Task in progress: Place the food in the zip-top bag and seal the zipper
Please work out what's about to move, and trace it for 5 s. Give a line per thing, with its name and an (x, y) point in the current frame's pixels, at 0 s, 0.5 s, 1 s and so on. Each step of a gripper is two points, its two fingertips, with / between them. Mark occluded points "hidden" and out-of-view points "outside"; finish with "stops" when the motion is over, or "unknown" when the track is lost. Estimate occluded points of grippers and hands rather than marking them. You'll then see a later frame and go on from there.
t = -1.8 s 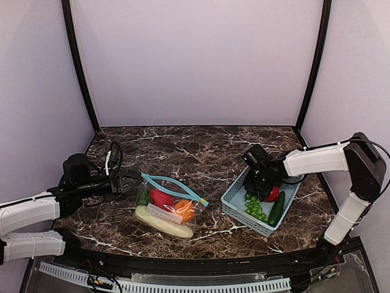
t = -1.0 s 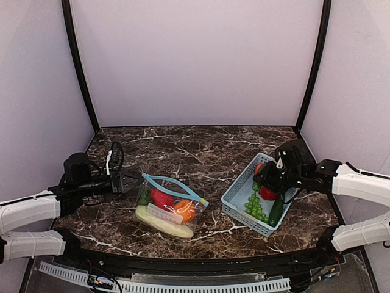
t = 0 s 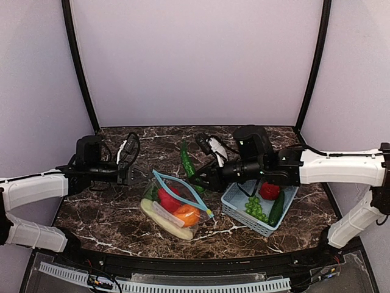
slender green cucumber: (190, 167) (185, 172) (183, 179) (181, 186) (180, 190) (184, 189) (184, 189) (185, 191) (186, 196) stops
right gripper: (190, 178)/(193, 183) (186, 183)/(189, 188) (186, 190)/(189, 195) (187, 195)/(188, 201) (186, 188)/(185, 199) (174, 175)/(178, 181) (173, 177)/(178, 183) (176, 182)/(181, 188) (180, 187)/(184, 194) (180, 188)/(184, 196) (184, 186)/(188, 193)

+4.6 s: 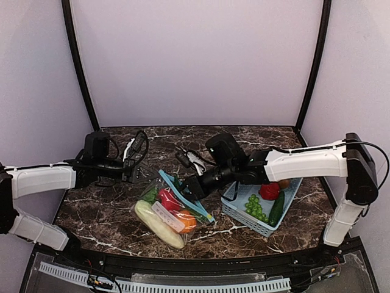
slender green cucumber: (186, 199) (188, 197) (189, 197) (189, 200) (188, 203) (187, 205) (184, 208) (186, 209) (189, 207) stops
right gripper: (180, 188)/(185, 196) (186, 185)/(189, 192) (185, 184)/(189, 192) (179, 185)/(185, 196) (179, 187)/(185, 198) (177, 190)/(182, 198) (172, 193)/(175, 198) (175, 193)/(178, 197) (182, 196)/(185, 200) (191, 204)/(194, 208) (189, 204)/(192, 208)

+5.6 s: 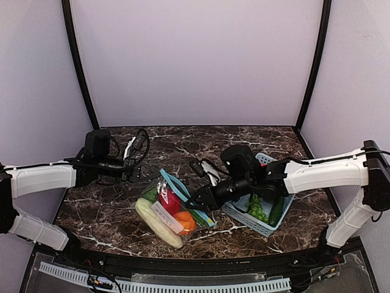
clear zip-top bag with blue zipper: (171, 210) (169, 209) (167, 209) (166, 209) (166, 209) (165, 209) (172, 206) (176, 217) (165, 238) (161, 243) (161, 243)
slender green cucumber: (189, 207) (187, 209) (185, 211) (184, 211) (184, 211) (183, 212) (180, 205) (173, 218) (158, 250) (154, 259) (154, 259)
red pepper: (169, 201) (166, 200) (164, 200) (163, 200) (163, 200) (162, 199) (165, 198) (166, 211) (153, 233) (149, 239) (149, 239)
orange fruit: (183, 223) (181, 223) (178, 223) (177, 223) (177, 222) (175, 223) (182, 218) (186, 227) (173, 247) (170, 252) (170, 252)
long pale vegetable: (158, 223) (156, 222) (154, 221) (154, 220) (154, 220) (151, 220) (168, 218) (185, 224) (178, 230) stops
left gripper: (158, 172)/(158, 175) (158, 172)/(158, 175) (158, 172)/(158, 175) (158, 172)/(158, 175) (158, 172)/(158, 175) (158, 172)/(158, 175) (157, 172)/(157, 175) (151, 167)/(154, 174) (155, 177)/(155, 181) (148, 194)/(147, 196) (144, 202)/(144, 205)
right gripper: (185, 203)/(188, 207) (190, 205)/(193, 209) (195, 207)/(198, 211) (193, 210)/(196, 214) (189, 213)/(192, 218) (190, 213)/(194, 218) (189, 206)/(193, 211) (188, 206)/(194, 211) (188, 217)/(201, 224) (184, 231)/(196, 236) (190, 238)/(197, 241)

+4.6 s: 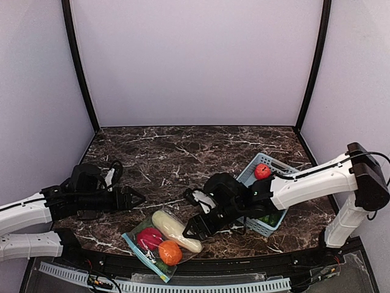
clear zip-top bag with blue zipper: (161, 243) (161, 243) (161, 243) (161, 242) (161, 242) (161, 242) (165, 237) (167, 221) (159, 200) (145, 192) (150, 191)
slender green cucumber: (154, 259) (154, 259) (154, 259) (155, 258) (155, 258) (155, 258) (157, 253) (152, 233) (155, 209) (146, 198) (151, 194)
red pepper: (149, 239) (149, 239) (149, 239) (149, 239) (149, 239) (149, 239) (152, 233) (158, 212) (155, 189) (140, 182) (144, 180)
orange fruit: (170, 252) (170, 252) (170, 252) (172, 250) (172, 250) (172, 250) (175, 247) (175, 234) (166, 210) (149, 201) (156, 199)
long pale vegetable: (177, 231) (177, 231) (177, 231) (176, 230) (175, 230) (175, 230) (178, 226) (180, 213) (166, 195) (146, 186) (151, 185)
left gripper: (146, 198)/(145, 200) (144, 202)/(144, 205) (144, 203)/(144, 205) (144, 203)/(143, 206) (138, 218)/(137, 222) (132, 230)/(129, 234) (133, 227)/(131, 229) (140, 197)/(139, 200) (144, 170)/(143, 173) (139, 162)/(139, 165) (138, 160)/(138, 163)
right gripper: (183, 234)/(194, 239) (191, 237)/(197, 241) (194, 236)/(199, 239) (203, 214)/(209, 218) (192, 214)/(203, 219) (190, 211)/(202, 217) (188, 212)/(201, 219) (182, 215)/(196, 226) (171, 222)/(184, 234) (167, 237)/(179, 248) (159, 234)/(170, 246)

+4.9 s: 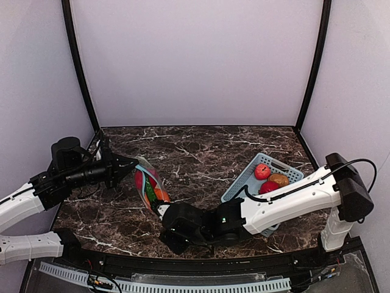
clear zip-top bag with blue zipper: (151, 191) (147, 191) (143, 189) (153, 208) (161, 220) (164, 223) stops
slender green cucumber: (151, 194) (149, 194) (147, 193) (153, 203) (158, 213) (161, 218) stops
red pepper: (144, 180) (142, 181) (138, 178) (144, 201) (149, 217) (151, 221) stops
orange fruit: (158, 198) (149, 203) (145, 199) (160, 218) (172, 231) (178, 233) (178, 230) (179, 227) stops
long pale vegetable: (152, 184) (148, 187) (144, 184) (157, 217) (167, 237) (170, 240) (169, 237) (168, 234) stops
left gripper: (138, 161)/(138, 164) (138, 160)/(137, 163) (135, 158)/(134, 161) (125, 156)/(124, 160) (125, 166)/(127, 175) (142, 179)/(144, 194) (150, 188)/(150, 198) (157, 197)/(156, 202) (160, 199)/(158, 203) stops
right gripper: (160, 236)/(172, 248) (156, 228)/(166, 241) (159, 220)/(163, 228) (168, 223)/(173, 228) (179, 227)/(182, 231) (187, 230)/(189, 234) (193, 227)/(194, 234) (200, 225)/(200, 234) (196, 217)/(196, 225) (193, 216)/(194, 221) (192, 216)/(194, 221)

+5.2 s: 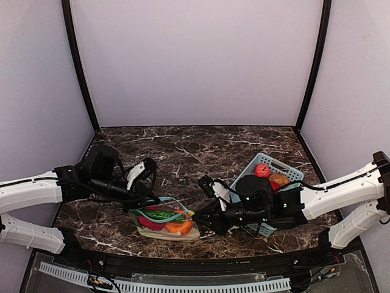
clear zip-top bag with blue zipper: (164, 220) (164, 220) (164, 221) (163, 221) (163, 221) (163, 220) (165, 220) (169, 220) (173, 219) (177, 218) (178, 219)
slender green cucumber: (161, 215) (161, 217) (161, 218) (161, 219) (161, 219) (162, 220) (164, 218) (168, 215) (173, 212) (177, 210) (178, 212)
red pepper: (151, 220) (151, 220) (151, 220) (150, 220) (150, 220) (149, 220) (151, 220) (155, 219) (160, 217) (164, 216) (165, 218)
orange fruit: (179, 225) (178, 224) (179, 226) (178, 226) (178, 225) (177, 225) (179, 223) (183, 221) (188, 218) (191, 216) (193, 217)
long pale vegetable: (168, 233) (168, 233) (168, 234) (168, 234) (167, 233) (167, 233) (169, 232) (173, 231) (176, 229) (180, 228) (181, 231)
left gripper: (160, 199)/(159, 203) (158, 178)/(164, 198) (181, 192)/(180, 211) (186, 199)/(185, 212) (190, 206)/(189, 214) (193, 211)/(191, 214) (191, 209)/(189, 212) (187, 206)/(185, 209) (180, 203)/(178, 206) (174, 201)/(172, 204) (170, 203)/(168, 206)
right gripper: (192, 216)/(193, 220) (191, 216)/(192, 220) (191, 217)/(192, 221) (192, 217)/(193, 221) (193, 216)/(194, 220) (193, 216)/(195, 219) (196, 213)/(197, 217) (200, 209)/(201, 213) (207, 204)/(208, 208) (211, 201)/(212, 204) (213, 200)/(215, 203)

